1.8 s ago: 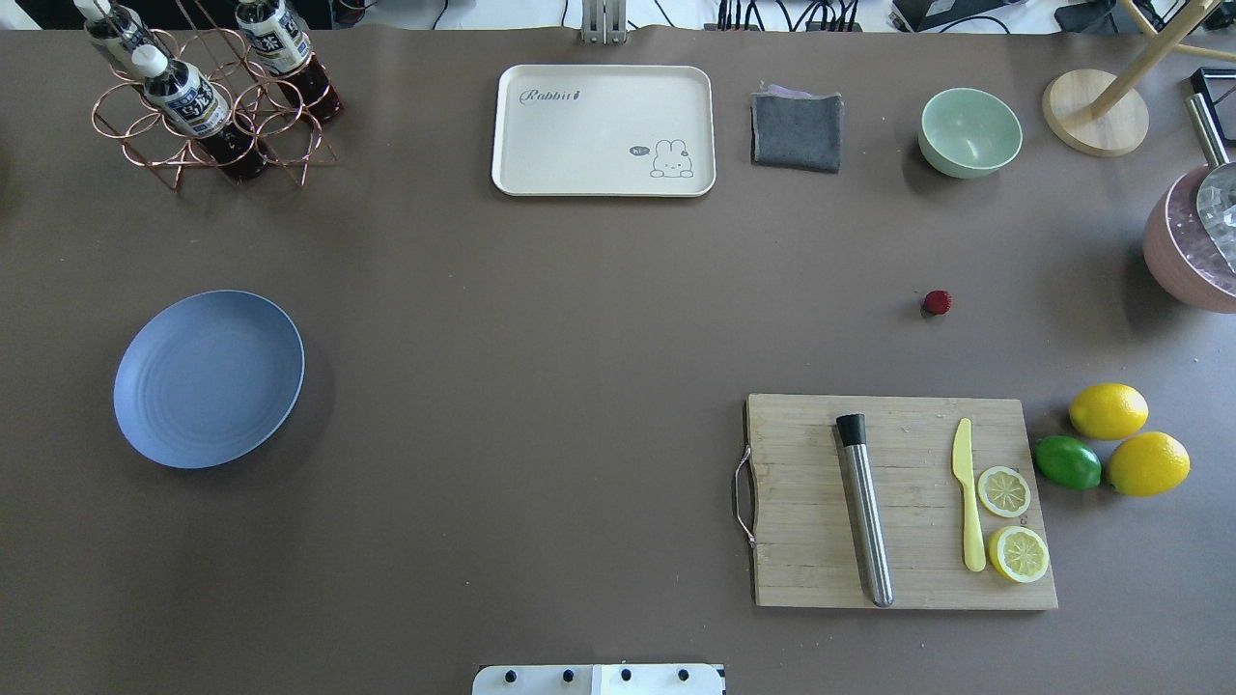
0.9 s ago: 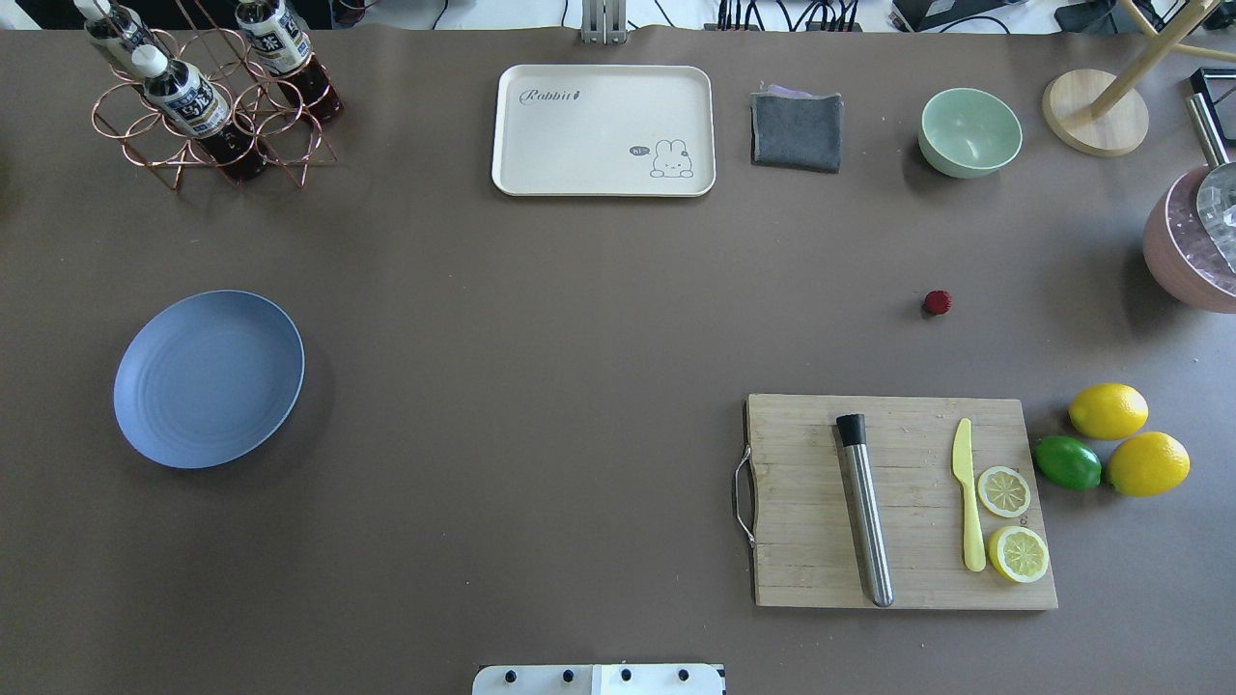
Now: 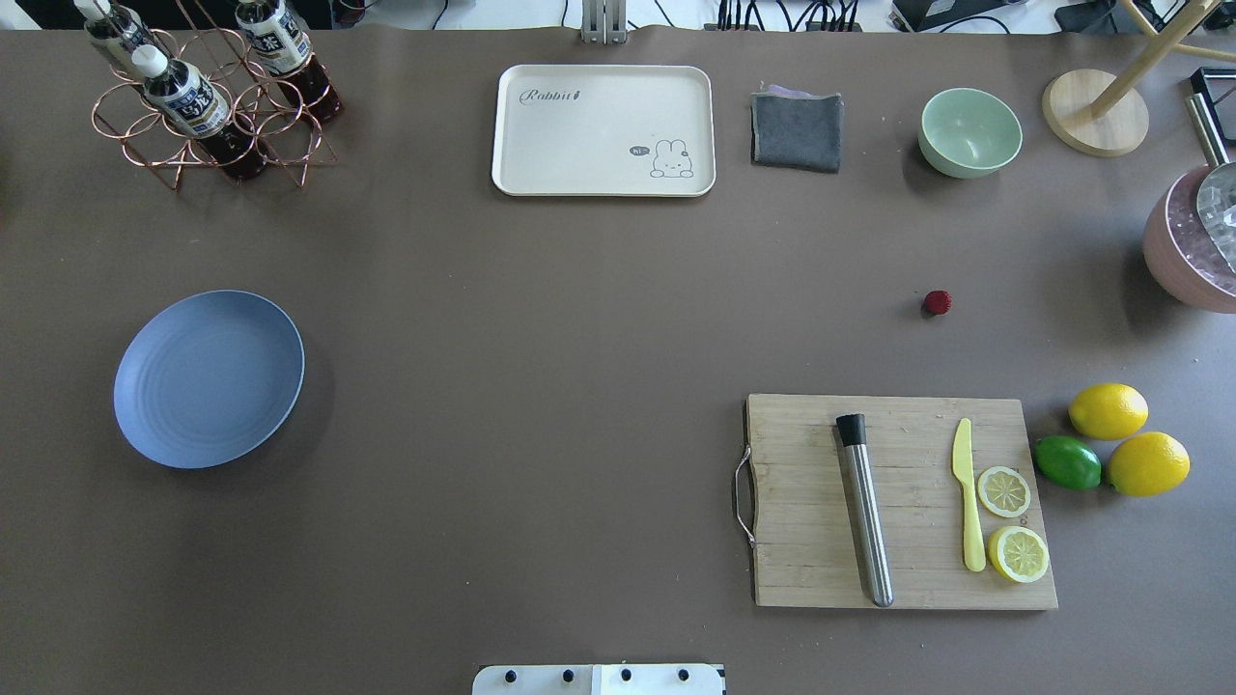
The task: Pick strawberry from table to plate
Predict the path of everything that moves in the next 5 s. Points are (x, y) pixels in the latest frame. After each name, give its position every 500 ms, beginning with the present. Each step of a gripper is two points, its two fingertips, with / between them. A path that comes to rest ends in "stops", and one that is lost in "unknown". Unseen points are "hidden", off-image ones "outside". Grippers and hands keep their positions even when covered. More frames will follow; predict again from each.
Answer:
blue plate: (209, 378) (209, 378) (209, 378) (209, 378) (218, 377) (250, 375) (319, 342) (470, 295) (565, 308) (593, 321) (590, 325)
robot's left gripper: outside outside outside/(60, 310) (82, 348)/(137, 364) (123, 371)/(168, 384) (164, 365)/(178, 369) (241, 313)/(242, 313) (373, 288)/(374, 288) (487, 316)/(488, 316) (499, 322)/(501, 322) (421, 310)/(467, 311)
robot's right gripper: outside outside (1210, 227)/outside (1151, 241)/(1228, 233) (1149, 241)/(1226, 233) (1149, 241)/(1226, 233) (1149, 241)/(1226, 233) (1149, 241)/(1226, 233) (1147, 242)/(1224, 235) (1137, 248)/(1213, 240) (1062, 251)/(1139, 249)

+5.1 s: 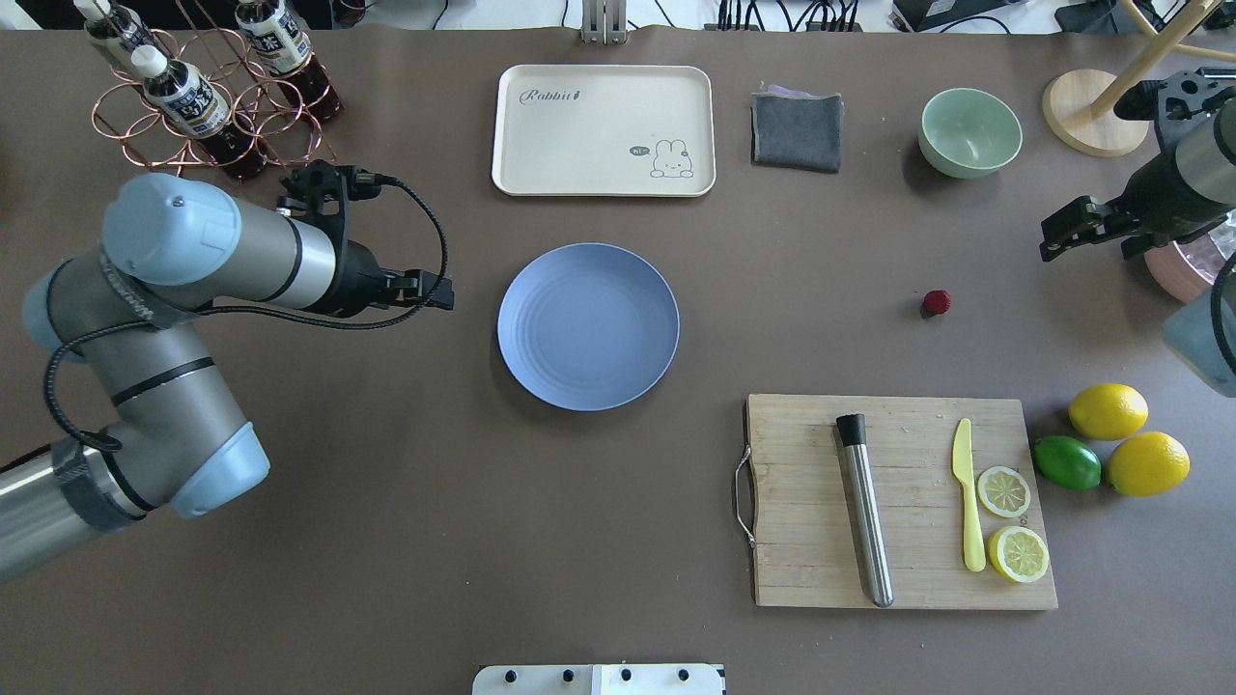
red strawberry: (937, 303) (937, 303) (937, 303) (936, 303) (934, 302) (931, 301) (859, 277) (759, 269) (678, 284) hidden hidden
robot's left gripper: (386, 306)/(442, 309) (166, 255)/(233, 268) outside/(54, 231) outside/(31, 234) outside/(29, 233) outside/(28, 232) outside/(17, 233) outside outside outside outside
robot's right gripper: (1044, 254)/(1121, 252) (962, 270)/(1037, 269) (928, 271)/(995, 270) (917, 283)/(975, 283) (912, 293)/(963, 293) (916, 300)/(940, 300) (849, 271)/(872, 276) (746, 263)/(771, 270) (665, 279)/(688, 287) (598, 319)/(621, 328) (579, 339)/(602, 347)

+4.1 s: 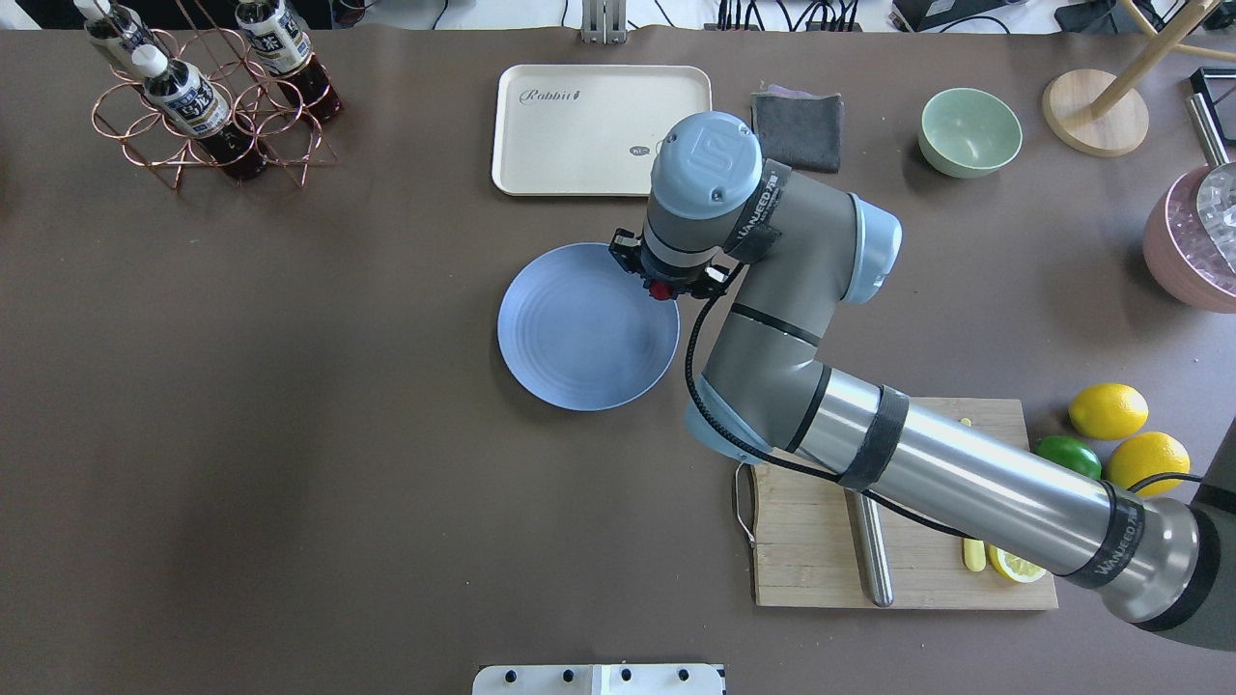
red strawberry: (661, 288) hidden hidden hidden hidden (577, 340) stops
robot's right gripper: (647, 286)/(670, 294) (591, 327)/(614, 336) (578, 338)/(601, 347) (573, 295)/(638, 319) (695, 206)/(764, 225) (942, 179)/(1016, 178) (1222, 218)/outside outside outside outside outside

